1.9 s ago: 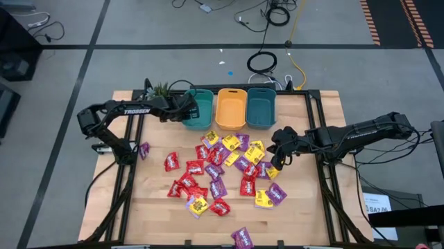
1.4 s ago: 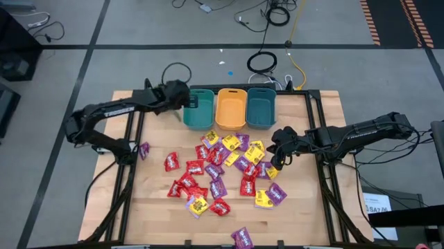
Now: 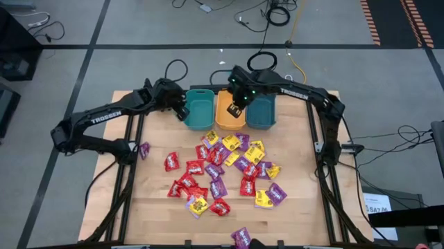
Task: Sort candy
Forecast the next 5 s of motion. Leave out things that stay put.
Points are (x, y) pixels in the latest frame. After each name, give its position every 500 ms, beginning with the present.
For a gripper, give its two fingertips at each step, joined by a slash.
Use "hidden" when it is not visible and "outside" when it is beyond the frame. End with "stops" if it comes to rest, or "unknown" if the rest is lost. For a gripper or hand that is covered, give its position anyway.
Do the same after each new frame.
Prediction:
robot's left gripper: (183, 98)/(186, 102) (183, 96)/(186, 101) (182, 96)/(186, 101) (182, 96)/(186, 101) (182, 96)/(186, 101) (183, 96)/(186, 100) (181, 95)/(184, 99) (190, 118)/(193, 123) (200, 143)/(201, 149) (200, 143)/(201, 149) (192, 146)/(193, 152)
robot's right gripper: (235, 107)/(235, 107) (236, 102)/(236, 102) (227, 105)/(227, 105) (222, 102)/(222, 102) (219, 101)/(219, 101) (231, 98)/(231, 98) (257, 101)/(257, 101) (279, 127)/(279, 127) (276, 145)/(276, 145) (270, 147)/(270, 147) (274, 151)/(278, 148)

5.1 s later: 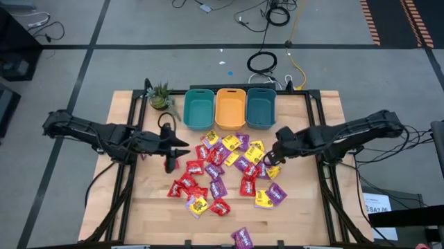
small yellow candy packet: (273, 172) (273, 172) (273, 173) (272, 152) (270, 126) (269, 99) (269, 98) (255, 104) stops
robot's left gripper: (189, 144)/(190, 150) (176, 142)/(176, 147) (175, 148)/(175, 154) (175, 147)/(175, 153) (175, 137)/(176, 143) stops
robot's right gripper: (275, 153)/(282, 150) (272, 163)/(287, 160) (273, 169)/(279, 169) (281, 156)/(282, 156) (270, 102)/(270, 102) (264, 94)/(268, 92) (260, 94)/(268, 91) (260, 94)/(269, 91) (271, 105)/(279, 104) (272, 111)/(277, 110) (273, 111)/(276, 111)

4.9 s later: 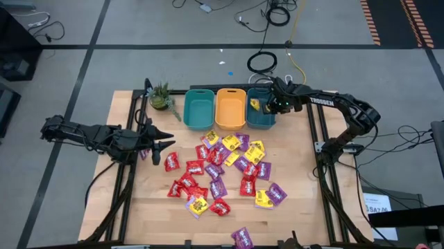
yellow candy packet: (254, 155) (254, 155) (254, 155) (254, 155) (254, 155) (254, 155) hidden hidden (254, 141) (267, 127) (264, 112)
robot's right gripper: (272, 111)/(276, 111) (273, 112)/(275, 111) (274, 112)/(276, 112) (271, 106)/(276, 105) (282, 114)/(289, 112) (265, 137)/(272, 136) (250, 151)/(257, 150) (253, 160)/(258, 159) (263, 153)/(263, 153) (269, 129)/(269, 129) (265, 108)/(265, 108)

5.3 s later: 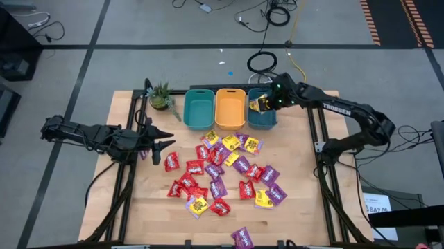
yellow candy packet: (262, 102) (260, 109) (259, 116) stops
robot's left gripper: (174, 135)/(175, 140) (174, 134)/(176, 140) (176, 133)/(177, 138) (176, 134)/(177, 140) (175, 131)/(177, 142) (174, 127)/(177, 138) (172, 124)/(178, 132) (152, 134)/(159, 139) (151, 131)/(158, 137) (151, 142)/(157, 147) (145, 146)/(151, 152)
robot's right gripper: (261, 105)/(263, 105) (262, 104)/(269, 102) (275, 111)/(281, 111) (277, 126)/(284, 126) (271, 147)/(278, 145) (267, 159)/(274, 156) (260, 169)/(265, 163) (252, 172)/(256, 165) (248, 173)/(253, 166) (247, 175)/(251, 169) (244, 174)/(248, 167)

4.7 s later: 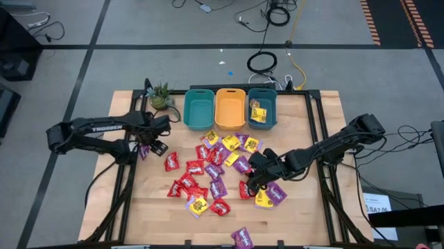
small purple candy packet: (144, 150) (143, 149) hidden hidden hidden hidden hidden (210, 102) stops
robot's left gripper: (150, 144)/(156, 149) (143, 146)/(149, 152) (142, 148)/(144, 150) (150, 147)/(150, 147) (181, 121)/(181, 122) (201, 105)/(202, 107) (199, 101)/(202, 105) (187, 105)/(190, 110) (172, 125)/(173, 129) (167, 126)/(167, 130) (167, 126)/(168, 131)
robot's right gripper: (245, 173)/(250, 167) (244, 174)/(248, 167) (243, 174)/(247, 167) (242, 174)/(247, 168) (242, 174)/(246, 167) (241, 174)/(245, 168) (241, 174)/(245, 168) (241, 174)/(245, 167) (250, 169)/(255, 164) (253, 168)/(257, 161) (253, 175)/(255, 171)

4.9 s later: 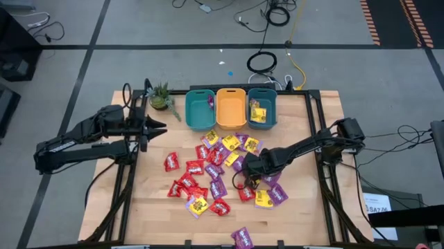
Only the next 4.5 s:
red candy packet: hidden (253, 167) (245, 139) (223, 105) (226, 99) (225, 107) (224, 116) stops
robot's left gripper: (167, 125)/(168, 130) (171, 137)/(170, 142) (180, 140)/(179, 146) (180, 140)/(179, 145) (180, 140)/(180, 144) (181, 134)/(180, 139) (181, 142)/(180, 148) stops
robot's right gripper: (252, 176)/(256, 170) (258, 166)/(258, 166) (248, 139)/(248, 139) (223, 100)/(224, 99) (229, 97)/(233, 93) (229, 102)/(236, 95) (229, 102)/(235, 94) (241, 114)/(246, 107) (247, 138)/(253, 131) (250, 145)/(255, 138)

